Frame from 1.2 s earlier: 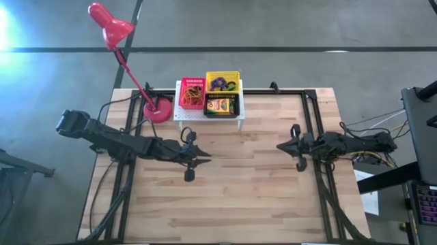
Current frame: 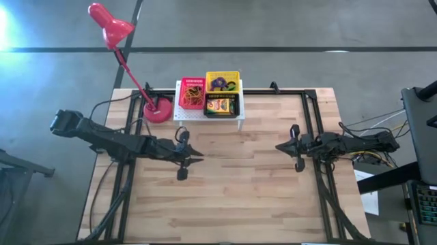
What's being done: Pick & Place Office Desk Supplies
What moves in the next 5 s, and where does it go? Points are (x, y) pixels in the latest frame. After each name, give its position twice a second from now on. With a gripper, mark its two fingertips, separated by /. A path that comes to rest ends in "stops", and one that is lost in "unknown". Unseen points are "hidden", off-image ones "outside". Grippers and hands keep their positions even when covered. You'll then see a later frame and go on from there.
robot's left gripper: (205, 156)/(205, 160) (177, 156)/(176, 160) (172, 146)/(172, 150) (172, 151)/(172, 151) (172, 152)/(171, 152) (171, 149)/(171, 149) stops

